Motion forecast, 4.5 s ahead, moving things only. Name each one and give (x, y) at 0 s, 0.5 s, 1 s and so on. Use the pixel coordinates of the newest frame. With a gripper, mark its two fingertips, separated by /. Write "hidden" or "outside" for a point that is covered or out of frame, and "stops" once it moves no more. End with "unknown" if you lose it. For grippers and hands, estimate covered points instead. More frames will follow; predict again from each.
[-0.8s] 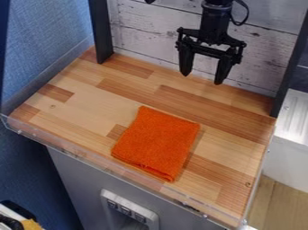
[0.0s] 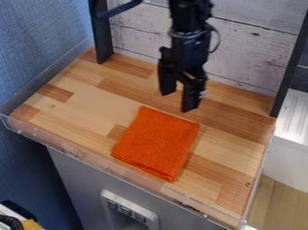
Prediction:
orange folded cloth: (156, 143) (156, 143) (156, 143) (156, 143) (156, 143) (156, 143) (156, 143) (156, 141) (157, 139) (163, 138)
black robot gripper: (167, 94)/(188, 111) (152, 98)/(163, 119) (145, 103)/(148, 124) (140, 111)/(140, 125) (139, 120)/(139, 122) (147, 134)/(147, 137) (152, 149)/(153, 152) (152, 151)/(154, 154) (155, 151)/(159, 153) (165, 150)/(169, 152)

